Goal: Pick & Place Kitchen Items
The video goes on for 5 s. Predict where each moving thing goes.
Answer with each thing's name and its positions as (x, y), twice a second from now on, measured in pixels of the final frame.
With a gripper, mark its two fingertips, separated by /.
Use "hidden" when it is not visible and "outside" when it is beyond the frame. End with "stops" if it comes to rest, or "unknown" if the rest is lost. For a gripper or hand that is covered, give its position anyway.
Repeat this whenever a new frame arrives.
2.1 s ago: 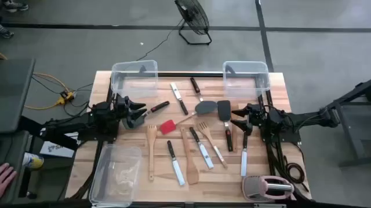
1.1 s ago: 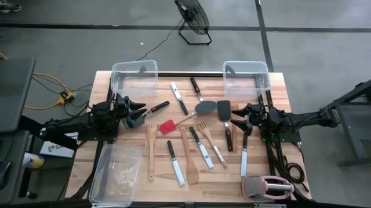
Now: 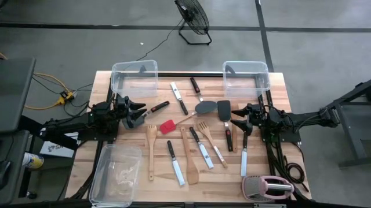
robot's right gripper: (230, 120)/(231, 112) (230, 120)/(231, 112) (230, 120)/(231, 112) (230, 120)/(231, 112) (230, 120)/(231, 112) (231, 124)/(231, 120) (231, 120)/(234, 117) (227, 121)/(235, 120) (227, 124)/(237, 121) (228, 130)/(239, 128) (224, 133)/(234, 130)

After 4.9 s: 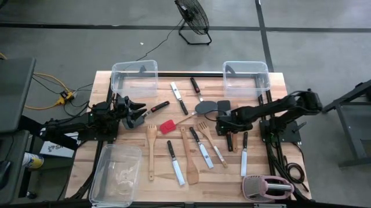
black rectangular turner: (226, 123) (226, 123) (226, 123) (226, 123) (225, 123) (224, 119) (224, 115) (227, 101) (234, 80) (241, 58) (240, 61)
robot's right gripper: (224, 132)/(235, 130) (223, 132)/(232, 130) (225, 132)/(231, 131) (224, 134)/(230, 132) (226, 134)/(230, 133) (231, 135)/(235, 134) (229, 131)/(232, 130) (219, 114)/(222, 112) (229, 84)/(232, 81) (244, 69)/(248, 66) (241, 71)/(245, 69)

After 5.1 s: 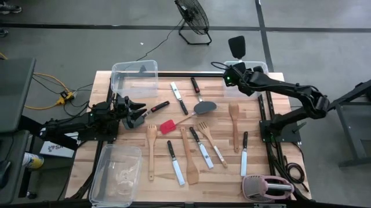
black rectangular turner: (239, 61) (242, 63) (244, 64) (246, 64) (246, 65) (245, 72) (245, 79) stops
robot's right gripper: (240, 72)/(245, 70) (237, 73)/(241, 74) (236, 71)/(239, 73) (236, 71)/(239, 74) (236, 70)/(240, 74) (236, 71)/(240, 75) (237, 71)/(241, 74) (228, 68)/(234, 69) (212, 90)/(214, 84) (208, 115)/(208, 106) (211, 116)/(209, 106)

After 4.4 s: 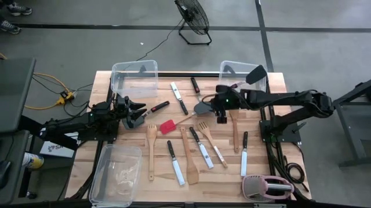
gray rounded turner: (201, 98) (201, 98) (201, 98) (201, 98) (201, 94) (201, 90) (214, 85) (229, 80) (243, 75) (241, 74) (240, 74)
robot's right gripper: (209, 110)/(209, 103) (211, 116)/(210, 105) (206, 113)/(205, 105) (205, 109)/(205, 105) (203, 104)/(203, 104) (202, 95)/(202, 95) (218, 85)/(218, 85) (235, 77)/(235, 77) (251, 72)/(251, 72) (247, 71)/(247, 71) (247, 69)/(247, 69)

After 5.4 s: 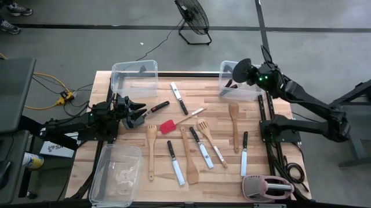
gray rounded turner: (239, 74) (239, 73) (240, 74) (243, 76) (245, 78) (246, 83) stops
robot's right gripper: (245, 69)/(245, 69) (244, 68)/(244, 68) (245, 69)/(246, 70) (243, 70)/(246, 73) (243, 69)/(248, 73) (239, 71)/(244, 71) (226, 91)/(229, 86) (209, 109)/(210, 102) (217, 114)/(218, 106) (223, 125)/(226, 120) (236, 127)/(243, 127)

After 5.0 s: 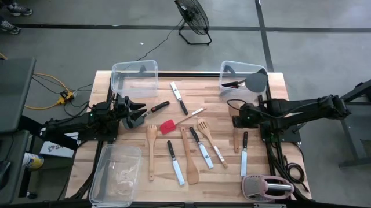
black-handled icing spatula: (245, 154) (245, 154) (245, 154) (245, 154) (245, 154) (245, 154) (245, 153) (247, 150) (243, 138) (234, 124) (223, 110)
pale blue blade cover: (244, 164) (244, 164) (244, 164) (244, 164) (244, 164) (244, 164) (246, 164) (249, 160) (246, 150) (233, 143) (216, 139)
robot's right gripper: (236, 127)/(243, 127) (243, 134)/(250, 134) (244, 141)/(252, 141) (245, 143)/(253, 144) (243, 144)/(251, 145) (243, 145)/(248, 145) (245, 145)/(247, 145) (246, 141)/(248, 141) (239, 132)/(241, 131) (230, 118)/(232, 116) (220, 105)/(221, 103)

